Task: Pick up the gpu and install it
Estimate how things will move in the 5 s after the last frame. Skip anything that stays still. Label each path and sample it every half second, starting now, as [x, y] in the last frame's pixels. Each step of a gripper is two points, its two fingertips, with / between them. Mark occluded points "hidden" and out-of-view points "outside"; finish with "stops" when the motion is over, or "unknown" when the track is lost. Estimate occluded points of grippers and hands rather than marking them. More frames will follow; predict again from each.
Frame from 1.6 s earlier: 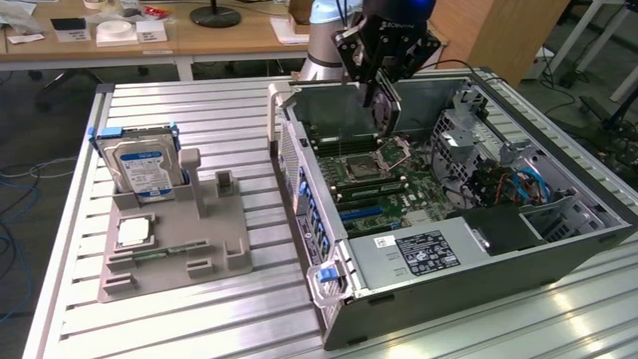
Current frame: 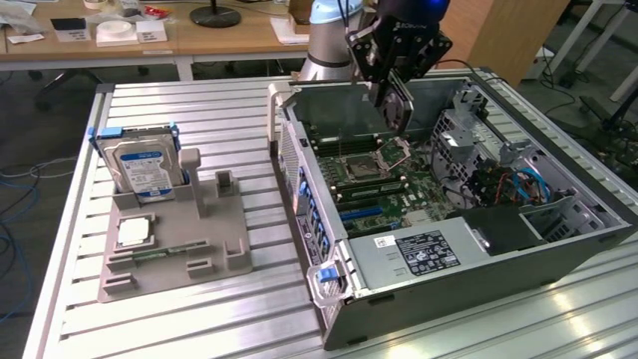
graphics card: [388, 90] [392, 90] [395, 91] [399, 92] [402, 92] [405, 92] [405, 92] [408, 92] [413, 92] [420, 92] [424, 90]
gripper: [387, 100]/[374, 101] [390, 100]/[378, 101] [393, 100]/[381, 101] [396, 100]/[384, 100] [399, 100]/[387, 100] [400, 99]/[389, 100] [401, 99]/[389, 100] [401, 99]/[389, 100] [408, 99]/[396, 100] [419, 99]/[407, 100] [426, 99]/[415, 100]

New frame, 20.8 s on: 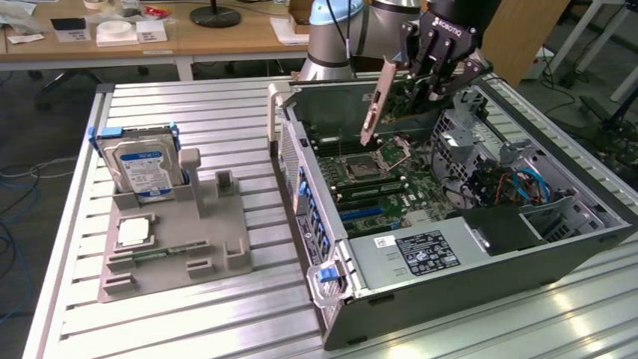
graphics card: [409, 97] [408, 98] [406, 100] [405, 101] [405, 102] [404, 105] [403, 108] [401, 111] [399, 114] [398, 118] [395, 122]
gripper: [411, 102]/[421, 110] [411, 104]/[420, 111] [410, 106]/[418, 113] [409, 108]/[417, 115] [409, 110]/[416, 117] [409, 111]/[416, 119] [408, 114]/[415, 121] [405, 118]/[412, 125] [403, 122]/[409, 129] [402, 125]/[407, 133] [400, 128]/[405, 136]

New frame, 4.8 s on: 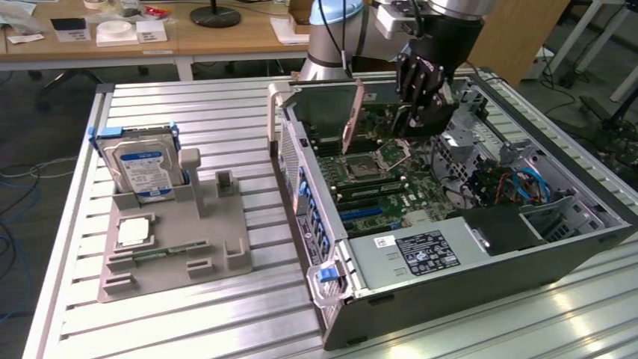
graphics card: [397, 120] [394, 124] [392, 127] [391, 132] [388, 137] [387, 140] [387, 141] [386, 141] [386, 141] [384, 146] [383, 149]
gripper: [401, 126]/[406, 134] [399, 130]/[404, 138] [396, 134]/[402, 142] [395, 137]/[400, 145] [392, 142]/[397, 150] [390, 145]/[395, 153] [390, 145]/[395, 153] [390, 145]/[395, 153] [390, 145]/[395, 153] [387, 148]/[392, 156] [387, 153]/[392, 161]

